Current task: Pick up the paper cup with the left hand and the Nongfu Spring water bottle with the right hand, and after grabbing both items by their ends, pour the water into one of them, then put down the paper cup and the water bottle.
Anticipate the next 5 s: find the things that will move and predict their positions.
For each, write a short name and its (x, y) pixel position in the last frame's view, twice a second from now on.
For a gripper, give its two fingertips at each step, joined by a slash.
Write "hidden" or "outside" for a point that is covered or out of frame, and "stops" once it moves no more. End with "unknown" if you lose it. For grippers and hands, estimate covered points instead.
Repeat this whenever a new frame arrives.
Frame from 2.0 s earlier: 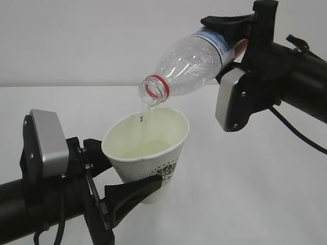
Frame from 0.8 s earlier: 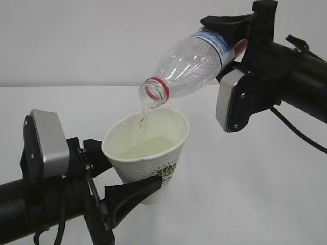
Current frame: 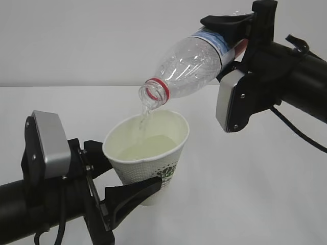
clear plastic water bottle: (201, 59) (201, 59) (202, 57) (202, 55) (204, 53) (209, 46) (218, 38) (226, 32) (230, 30) (232, 30) (232, 36)
robot's right gripper: (207, 52)/(211, 23) (207, 52)/(211, 23) (207, 52)/(211, 22) (207, 52)/(211, 22) (206, 53)/(213, 21) (205, 61)/(218, 30) (206, 58)/(224, 29) (205, 55)/(227, 31) (205, 52)/(227, 33) (205, 51)/(227, 35) (205, 54)/(227, 38)

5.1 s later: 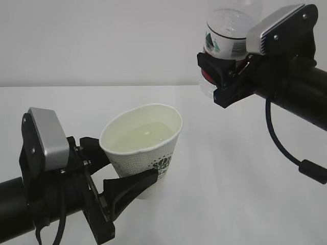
white paper cup: (142, 146) (141, 145) (138, 142) (135, 138) (125, 129) (104, 115) (83, 105) (62, 99) (43, 94) (33, 93) (24, 91)
clear plastic water bottle: (232, 38) (237, 46) (250, 46) (267, 44) (267, 45) stops
robot's left gripper: (135, 148)/(152, 172) (134, 147)/(151, 170) (131, 145)/(149, 166) (128, 142)/(146, 162) (119, 133)/(138, 150) (100, 122)/(121, 135) (77, 112)/(99, 122) (56, 105)/(78, 113) (36, 102)/(59, 107) (19, 100)/(43, 103) (16, 99)/(40, 102)
robot's right gripper: (205, 58)/(227, 43) (208, 72)/(229, 59) (228, 63)/(252, 54) (244, 61)/(269, 54) (244, 62)/(269, 55) stops

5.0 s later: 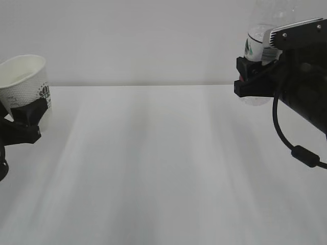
white paper cup: (25, 91) (21, 90) (25, 88) (28, 86) (28, 82) (32, 81) (44, 86) (51, 89) (54, 90) stops
robot's left gripper: (17, 99)/(41, 103) (14, 99)/(38, 102) (14, 98)/(38, 99) (23, 94)/(46, 96) (17, 90)/(40, 91) (26, 89)/(47, 89) (36, 94)/(56, 94) (43, 97)/(62, 98) (48, 96)/(66, 96) (47, 95)/(67, 95) (43, 91)/(70, 91)

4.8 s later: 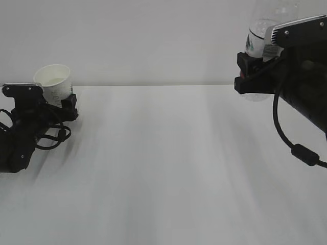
clear plastic water bottle: (267, 43) (267, 43) (267, 43) (267, 43) (266, 45) (265, 47) (263, 51) (265, 49) (261, 59) (280, 64) (292, 65)
robot's left gripper: (45, 96)/(71, 96) (40, 94)/(67, 94) (26, 99)/(55, 99) (6, 81)/(37, 81) outside/(21, 68) outside/(11, 74) outside/(0, 83) outside outside outside outside/(2, 82)
robot's right gripper: (244, 60)/(270, 53) (244, 60)/(269, 53) (244, 60)/(269, 53) (244, 60)/(269, 53) (244, 60)/(269, 53) (242, 65)/(267, 58) (241, 69)/(266, 62) (241, 68)/(266, 60) (240, 80)/(264, 72) (254, 85)/(278, 81) (277, 82)/(301, 78)

